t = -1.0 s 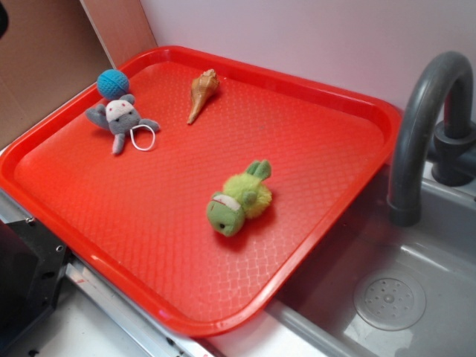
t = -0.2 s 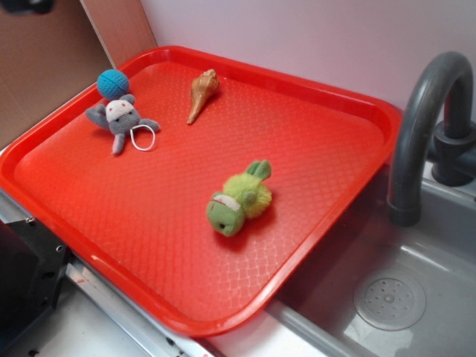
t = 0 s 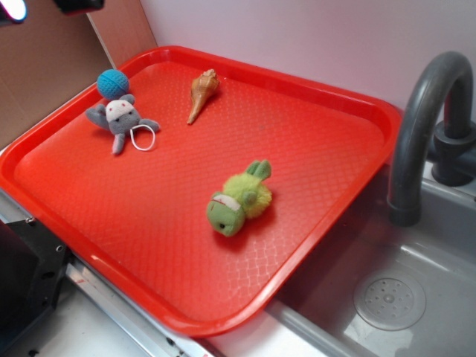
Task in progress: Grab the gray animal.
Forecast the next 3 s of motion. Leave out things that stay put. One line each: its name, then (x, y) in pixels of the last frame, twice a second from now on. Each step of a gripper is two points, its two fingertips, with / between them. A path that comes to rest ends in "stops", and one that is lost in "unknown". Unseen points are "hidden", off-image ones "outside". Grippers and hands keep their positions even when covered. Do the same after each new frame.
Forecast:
gray plush animal: (121, 120) (121, 120) (121, 120) (121, 120) (123, 118) (123, 114) (112, 121)
robot's right gripper: (23, 15)/(83, 5) (47, 51)/(104, 29) (62, 81)/(102, 52) (86, 105)/(124, 78) (102, 128)/(139, 103) (104, 138)/(132, 119) (90, 95)/(122, 74)

